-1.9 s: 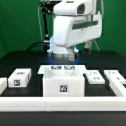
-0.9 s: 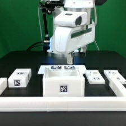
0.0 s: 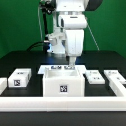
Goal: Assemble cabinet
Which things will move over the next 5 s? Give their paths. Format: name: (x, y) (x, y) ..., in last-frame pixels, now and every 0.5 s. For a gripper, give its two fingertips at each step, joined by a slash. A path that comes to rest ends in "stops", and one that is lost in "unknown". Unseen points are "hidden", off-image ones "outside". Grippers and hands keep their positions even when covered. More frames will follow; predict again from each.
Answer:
white cabinet body: (63, 83) (63, 83) (63, 83) (63, 83) (63, 83) (63, 83) (67, 85) (81, 87) (92, 87) (98, 88) (97, 87)
gripper: (72, 66)/(68, 61) (72, 69)/(70, 64) (70, 77)/(69, 70) (70, 75)/(69, 72) (70, 74)/(69, 73) (70, 74)/(69, 73) (73, 75)/(73, 75) (86, 78)/(86, 78) (99, 79)/(99, 79) (101, 79)/(100, 79) (102, 82)/(99, 77)

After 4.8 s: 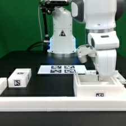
gripper: (101, 81)/(99, 77) (102, 84)/(98, 76) (102, 84)/(98, 76) (102, 66)/(98, 61) (117, 63)/(112, 57) (117, 63)/(112, 58) (119, 73)/(114, 67) (117, 78)/(113, 72) (115, 76)/(113, 73) (114, 75)/(114, 74) (114, 74)/(114, 74)

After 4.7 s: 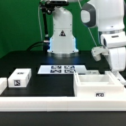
white cabinet door: (116, 78) (115, 73) (106, 62) (101, 63) (96, 65) (96, 65) (97, 66) (98, 67) (98, 68) (98, 67) (98, 67)
gripper: (114, 75)/(114, 74) (113, 68)/(112, 68) (105, 58)/(105, 57) (103, 59)/(102, 58) (95, 61)/(95, 60) (96, 61)/(95, 61) (96, 62)/(96, 61) (96, 64)/(96, 63) stops

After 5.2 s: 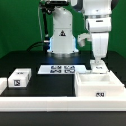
white cabinet door: (99, 67) (99, 67) (100, 68) (101, 70) (101, 75) (102, 76) (107, 79) (107, 80) stops
gripper: (98, 63)/(98, 62) (98, 64)/(98, 63) (100, 65)/(100, 64) (100, 65)/(100, 65) (100, 71)/(100, 70) (100, 72)/(99, 71) (105, 75)/(104, 75) (105, 76)/(104, 75) (106, 78)/(103, 72) (108, 71)/(104, 64) (108, 72)/(104, 65)

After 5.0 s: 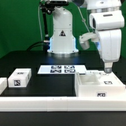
white cabinet door: (95, 77) (95, 77) (95, 77) (95, 77) (95, 77) (95, 77) (95, 77) (92, 74) (83, 66) (81, 64) (80, 64)
gripper: (108, 72)/(104, 65) (100, 67)/(97, 61) (99, 67)/(97, 61) (95, 69)/(93, 63) (95, 77)/(94, 71) (95, 75)/(94, 73) (94, 74)/(94, 73) (94, 74)/(94, 73) (83, 62)/(83, 62) (81, 60)/(81, 59) (80, 61)/(80, 60)

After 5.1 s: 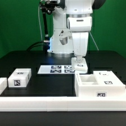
white cabinet door: (79, 65) (79, 64) (79, 64) (81, 64) (82, 65) (82, 67) (82, 67) (84, 68) (85, 70) (85, 71) (88, 75)
gripper: (79, 61)/(79, 60) (68, 64)/(68, 63) (79, 60)/(79, 60) (79, 61)/(79, 60) (81, 62)/(81, 61) (81, 63)/(81, 63) (81, 64)/(81, 63) (83, 64)/(83, 63) (83, 67)/(83, 67) (83, 67)/(83, 67) (86, 71)/(86, 70)

